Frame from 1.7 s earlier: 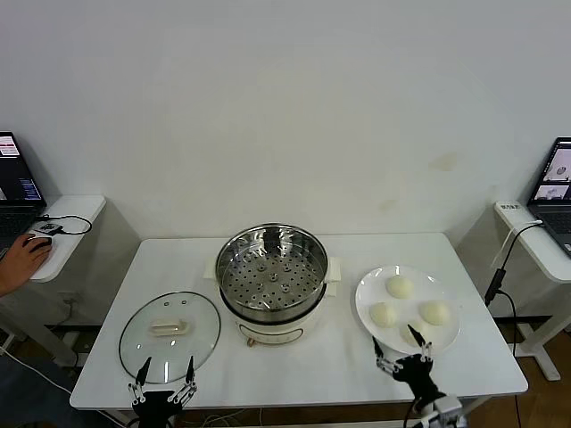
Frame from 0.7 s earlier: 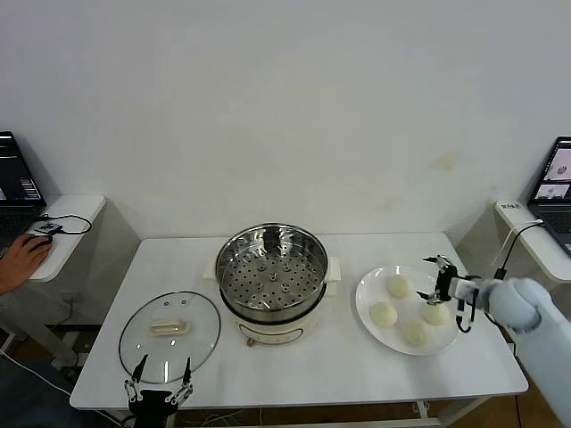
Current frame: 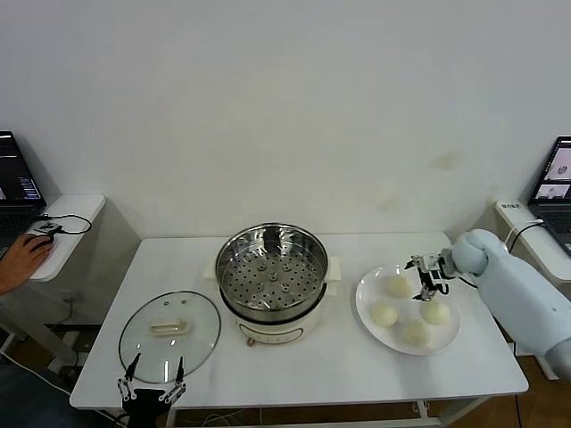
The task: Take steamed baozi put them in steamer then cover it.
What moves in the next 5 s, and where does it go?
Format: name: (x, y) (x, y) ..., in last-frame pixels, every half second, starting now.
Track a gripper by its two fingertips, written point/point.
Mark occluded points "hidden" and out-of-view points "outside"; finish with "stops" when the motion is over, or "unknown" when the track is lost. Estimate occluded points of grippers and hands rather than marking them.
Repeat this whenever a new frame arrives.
white baozi: (400, 286) (400, 286) (400, 286) (394, 269) (386, 248) (332, 217) (274, 232) (273, 242) (272, 250) stops
robot's left gripper: (138, 354)/(180, 357) (135, 352)/(177, 356) (133, 353)/(175, 356) (132, 350)/(174, 353) (132, 345)/(175, 349) (125, 344)/(168, 347) stops
robot's right gripper: (406, 274)/(413, 302) (399, 276)/(407, 302) (399, 278)/(406, 298) (400, 271)/(406, 290) (374, 223)/(381, 245) (304, 208)/(315, 230) (264, 230)/(281, 247) (264, 243)/(284, 255) (260, 243)/(285, 256) (270, 216)/(293, 240) (344, 217)/(356, 248)

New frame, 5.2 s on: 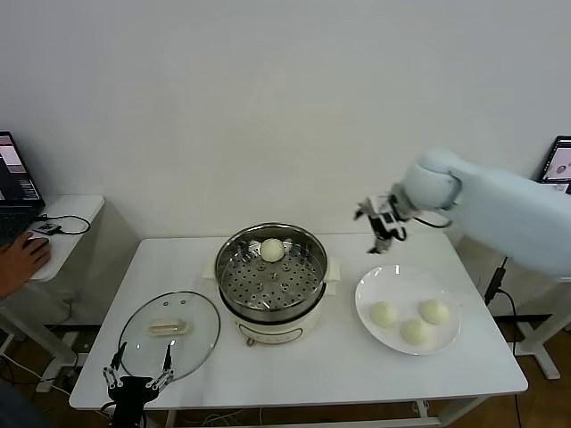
white baozi: (384, 314) (384, 314) (384, 314) (384, 314) (380, 292) (376, 269) (334, 237) (284, 238) (256, 257) (249, 264) (249, 267)
robot's left gripper: (124, 343)/(167, 345) (118, 348)/(161, 350) (113, 352)/(156, 354) (113, 353)/(156, 355) (113, 352)/(156, 355) (113, 350)/(156, 352) (108, 350)/(152, 351) (101, 347)/(145, 347) (100, 346)/(145, 346) stops
robot's right gripper: (371, 233)/(380, 265) (392, 277)/(401, 308) (385, 297)/(393, 328) (382, 304)/(389, 331) (380, 303)/(385, 325) (374, 258)/(379, 281) (327, 214)/(332, 239) (273, 232)/(278, 256) (255, 252)/(258, 275) (249, 258)/(251, 284) (264, 238)/(268, 268)

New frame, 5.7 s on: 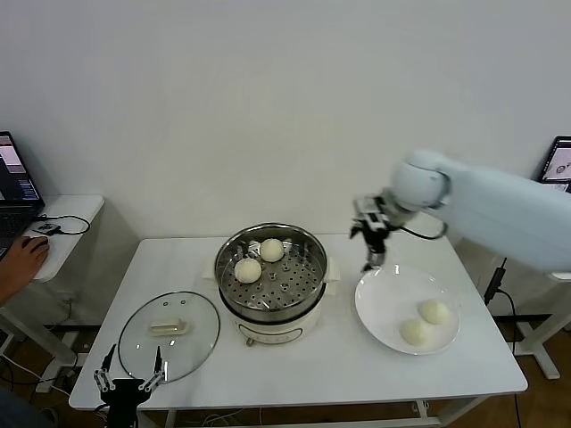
white baozi: (415, 332) (415, 332) (415, 332) (415, 332) (413, 326) (405, 295) (398, 265) (343, 262) (276, 267) (275, 279) (274, 291)
robot's left gripper: (114, 345)/(157, 346) (115, 349)/(157, 351) (112, 353)/(155, 355) (110, 354)/(153, 356) (110, 355)/(153, 356) (108, 354)/(152, 355) (107, 350)/(151, 351) (104, 349)/(148, 350) (94, 350)/(140, 350) stops
robot's right gripper: (364, 247)/(373, 279) (411, 291)/(422, 324) (421, 313)/(433, 346) (413, 318)/(424, 349) (413, 323)/(421, 348) (412, 317)/(419, 338) (398, 261)/(404, 282) (322, 223)/(330, 245) (270, 263)/(283, 282) (263, 288)/(281, 303) (262, 280)/(289, 301)

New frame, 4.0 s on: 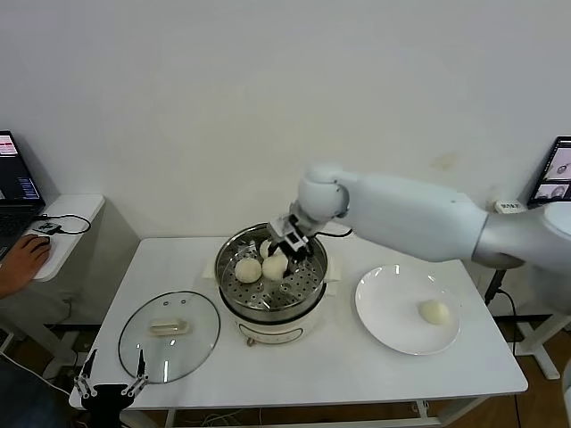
white baozi: (276, 267) (275, 279) (274, 291) stops
white baozi: (434, 311) (434, 311) (434, 311) (434, 311) (434, 311) (434, 311) (434, 311) (434, 311) (434, 310) (432, 307) (404, 266)
robot's left gripper: (94, 350)/(140, 350) (92, 350)/(137, 349) (91, 350)/(137, 349) (93, 346)/(139, 345) (107, 341)/(151, 343) (117, 343)/(159, 343) (116, 345)/(157, 343) (111, 346)/(152, 344) (109, 348)/(151, 345) (108, 346)/(150, 343) (114, 341)/(156, 339)
robot's right gripper: (270, 263)/(283, 282) (263, 288)/(281, 303) (262, 280)/(289, 301) (283, 243)/(306, 270) (360, 245)/(373, 276) (422, 274)/(431, 306) (444, 292)/(453, 323) (436, 296)/(445, 326) (432, 302)/(439, 326) (432, 299)/(437, 319) (405, 251)/(410, 273)

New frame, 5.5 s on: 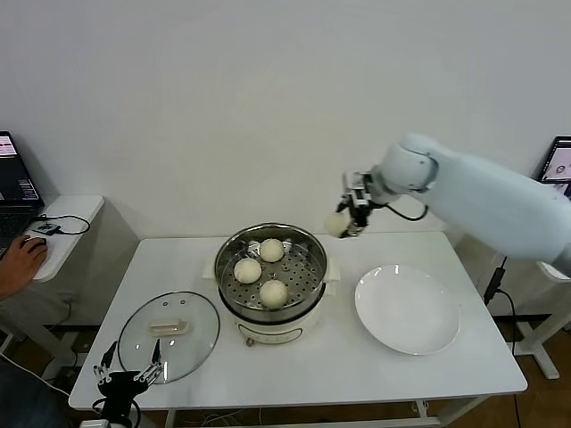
white baozi: (338, 224) (300, 248) (294, 257) (297, 263) (299, 268) stops
robot's left gripper: (115, 342)/(156, 339) (111, 342)/(153, 340) (112, 342)/(154, 339) (110, 340)/(152, 337) (112, 339)/(154, 337) (119, 339)/(160, 337) (112, 329)/(152, 335) (135, 314)/(158, 333) (152, 308)/(165, 329) (157, 295)/(166, 316) (160, 299)/(165, 313)
robot's right gripper: (337, 216)/(340, 239) (296, 239)/(297, 262) (300, 258)/(301, 281) (304, 244)/(304, 275) (308, 225)/(298, 256) (336, 221)/(312, 246) (418, 263)/(384, 271) (482, 314)/(442, 313) (496, 337)/(455, 334) (496, 347)/(455, 344) (491, 350)/(451, 348)

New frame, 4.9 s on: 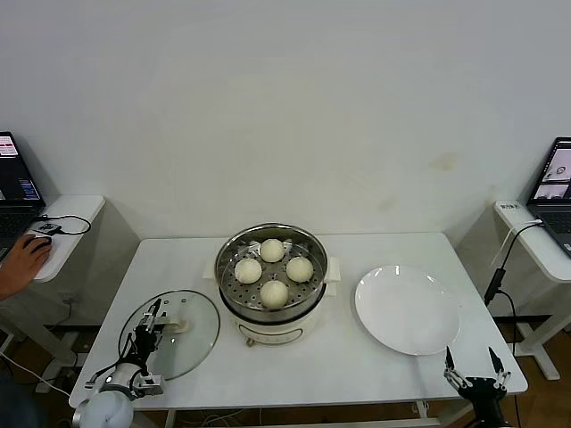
glass lid with cream handle: (170, 335) (168, 335) (148, 325) (144, 293) (194, 276) (240, 263) (264, 261) (270, 265) stops
robot's left gripper: (159, 297)/(165, 314) (163, 305)/(165, 308) (145, 295)/(146, 297) (125, 262)/(126, 264) (177, 241)/(179, 243) (228, 227)/(229, 230) (256, 224)/(257, 226) (266, 229)/(266, 231) (268, 232)/(268, 234) (269, 227)/(270, 236) (253, 226)/(262, 252)
robot's right gripper: (492, 350)/(451, 347) (487, 351)/(447, 349) (480, 353)/(441, 352) (466, 351)/(427, 352) (443, 346)/(405, 350) (424, 348)/(388, 354) (415, 353)/(379, 361) (411, 356)/(376, 365) (407, 359)/(373, 368) stops

